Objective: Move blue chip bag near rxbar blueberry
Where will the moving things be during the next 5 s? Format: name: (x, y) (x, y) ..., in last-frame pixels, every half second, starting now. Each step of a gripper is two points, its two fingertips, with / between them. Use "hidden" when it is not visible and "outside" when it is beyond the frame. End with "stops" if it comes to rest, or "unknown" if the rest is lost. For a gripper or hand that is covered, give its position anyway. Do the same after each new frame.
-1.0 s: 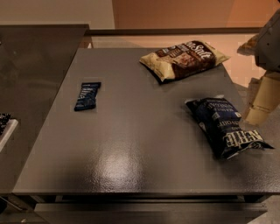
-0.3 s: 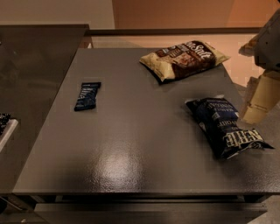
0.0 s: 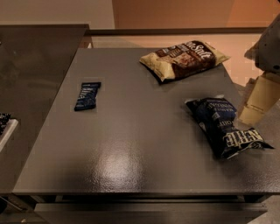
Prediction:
blue chip bag: (224, 127) (224, 127) (224, 127) (224, 127) (224, 127) (224, 127) (225, 124) (225, 118) (220, 106) (199, 94) (171, 84)
robot gripper with tan fingers: (240, 127)/(245, 56) (233, 129)/(255, 68) (226, 132)/(258, 81) (219, 136)/(257, 94) (212, 140)/(251, 106) (211, 141)/(248, 114) (216, 141)/(240, 120) (221, 131)/(230, 120) (221, 116)/(228, 109) (202, 104)/(208, 97) (177, 95)/(183, 88)

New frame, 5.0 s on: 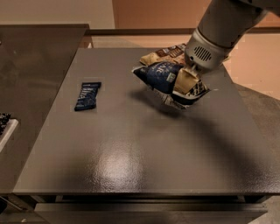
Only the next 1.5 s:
blue chip bag: (171, 84) (144, 83) (127, 84) (114, 87)
robot gripper with tan fingers: (177, 95)/(183, 88) (154, 94)/(159, 87) (137, 95)/(143, 88) (125, 97)/(130, 89)

